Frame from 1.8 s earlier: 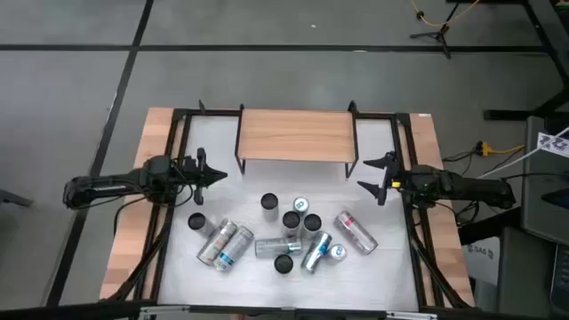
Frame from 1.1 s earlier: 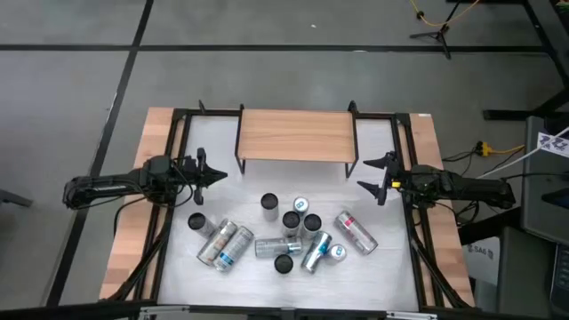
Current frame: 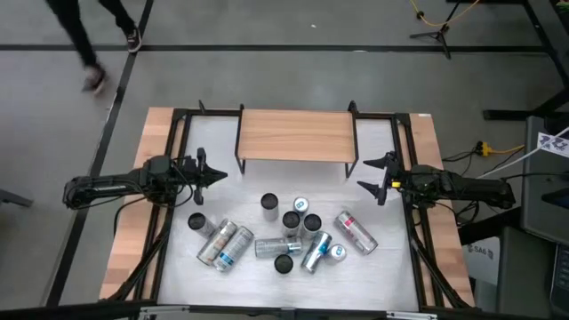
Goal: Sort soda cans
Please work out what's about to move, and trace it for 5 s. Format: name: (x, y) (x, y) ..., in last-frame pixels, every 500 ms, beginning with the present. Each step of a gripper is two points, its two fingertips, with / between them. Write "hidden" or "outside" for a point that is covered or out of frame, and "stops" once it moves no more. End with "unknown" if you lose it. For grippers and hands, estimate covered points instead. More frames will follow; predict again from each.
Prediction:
robot's right gripper: (357, 181)/(363, 163) (357, 182)/(363, 163) (358, 180)/(361, 163) (361, 177)/(359, 158) (342, 186)/(340, 166) (320, 220)/(320, 194) (309, 235)/(311, 209) (308, 232)/(312, 207) stops

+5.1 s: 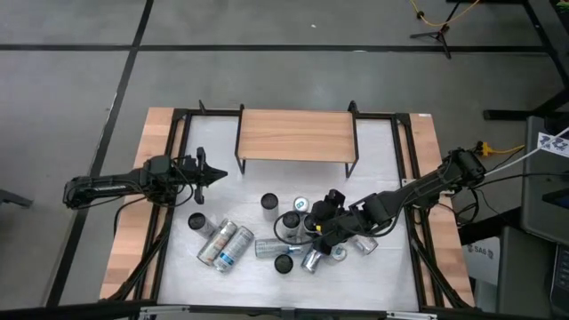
silver can with black top: (310, 228) (309, 228) (309, 228) (308, 228) (308, 228) (311, 226) (318, 214) (330, 186) (337, 151) (346, 124) (348, 113)
robot's right gripper: (306, 232)/(314, 210) (308, 239)/(314, 217) (306, 238)/(313, 216) (304, 238)/(312, 216) (305, 233)/(310, 218) (309, 232)/(314, 217) (321, 217)/(326, 203) (330, 183)/(335, 167) (335, 149)/(340, 134) (345, 119)/(349, 105) (347, 109)/(351, 97)

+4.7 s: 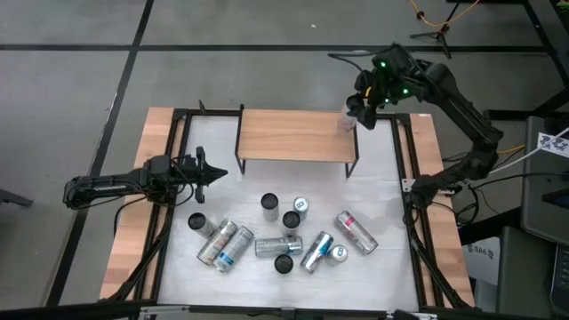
robot's left gripper: (228, 173)/(228, 173) (228, 173)/(228, 173) (228, 173)/(228, 173) (228, 173)/(228, 173) (228, 173)/(228, 173) (228, 173)/(228, 173) (228, 173)/(228, 173) (223, 169)/(223, 169) (213, 166)/(212, 171) (222, 163)/(218, 176) (258, 151)/(256, 165)
robot's right gripper: (348, 112)/(353, 99) (343, 110)/(348, 98) (340, 109)/(345, 97) (341, 111)/(346, 97) (341, 111)/(348, 95) (341, 106)/(348, 90) (344, 93)/(352, 77) (347, 127)/(350, 107) (354, 164)/(356, 140) (350, 193)/(351, 170) (349, 196)/(350, 174)

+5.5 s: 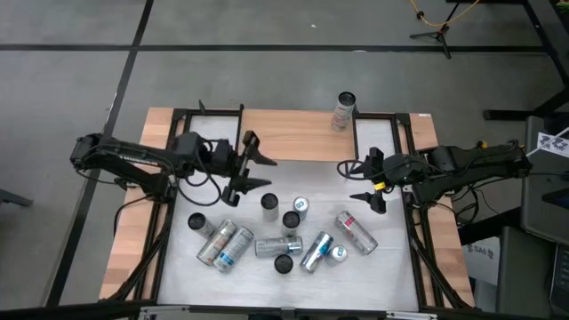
robot's left gripper: (278, 167)/(272, 183) (287, 180)/(281, 195) (278, 185)/(276, 198) (271, 187)/(270, 200) (273, 185)/(272, 200) (278, 191)/(276, 212) (274, 188)/(273, 209) (273, 192)/(271, 213) stops

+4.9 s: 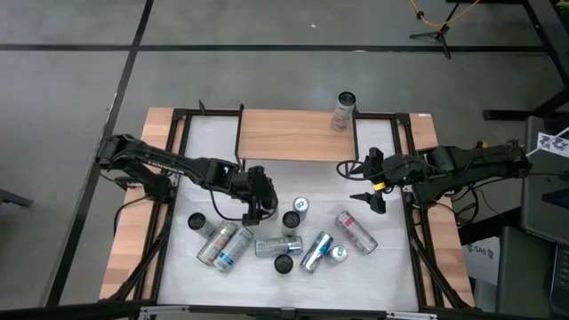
silver can with black top: (269, 207) (269, 207) (269, 205) (276, 180) (287, 141) (286, 100) (264, 97) (257, 99) (253, 103) (249, 107) (249, 107)
robot's left gripper: (272, 193)/(270, 214) (274, 198)/(273, 217) (273, 197)/(273, 211) (274, 179)/(276, 193) (284, 127)/(289, 142) (276, 87)/(284, 100) (255, 84)/(264, 94) (257, 94)/(263, 106) (249, 93)/(256, 104) stops

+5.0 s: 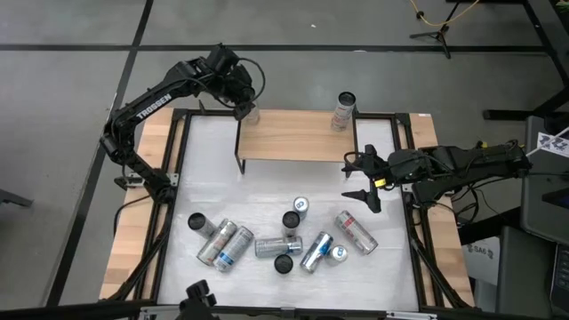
robot's left gripper: (248, 93)/(254, 105) (252, 96)/(256, 109) (250, 95)/(255, 108) (250, 94)/(255, 107) (250, 93)/(256, 107) (249, 92)/(256, 108) (250, 89)/(258, 107) (251, 86)/(260, 104) (250, 76)/(260, 94) (244, 73)/(254, 93) (255, 104)/(262, 122)

